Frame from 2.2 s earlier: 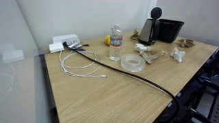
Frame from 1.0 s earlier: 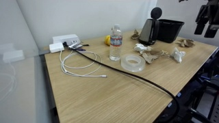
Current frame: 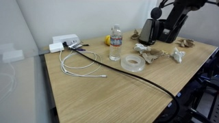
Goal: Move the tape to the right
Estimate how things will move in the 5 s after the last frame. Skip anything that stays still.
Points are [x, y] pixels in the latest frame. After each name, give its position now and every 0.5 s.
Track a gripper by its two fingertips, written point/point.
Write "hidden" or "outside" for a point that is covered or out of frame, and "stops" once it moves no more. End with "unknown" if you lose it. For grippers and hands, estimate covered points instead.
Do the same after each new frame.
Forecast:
clear tape roll: [133, 63] [133, 63] [133, 63] [133, 63] [133, 63] [133, 63] [133, 63] [131, 63] [132, 64] [133, 65] [146, 60]
black robot gripper: [162, 40]/[169, 42] [144, 52]/[156, 50] [143, 52]/[154, 49] [136, 53]/[148, 51] [134, 56]/[146, 53] [131, 60]/[143, 56] [130, 62]/[142, 58] [129, 63]/[138, 59] [132, 63]/[140, 60] [136, 64]/[143, 61] [150, 59]/[157, 57]

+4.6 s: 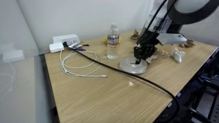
clear tape roll: [133, 66] [150, 58] [165, 51] [169, 43] [174, 35] [183, 33] [194, 42] [195, 49] [191, 51] [190, 52] [189, 53]
black robot gripper: [137, 64]/[144, 61] [154, 57]/[160, 55] [169, 50]/[175, 50] [174, 43]/[180, 44] [178, 35]/[184, 37] [188, 34]/[194, 37] [198, 43]/[206, 46] [200, 50]/[208, 53] [197, 52]/[204, 55] [192, 47]/[206, 50] [189, 39]/[209, 43]

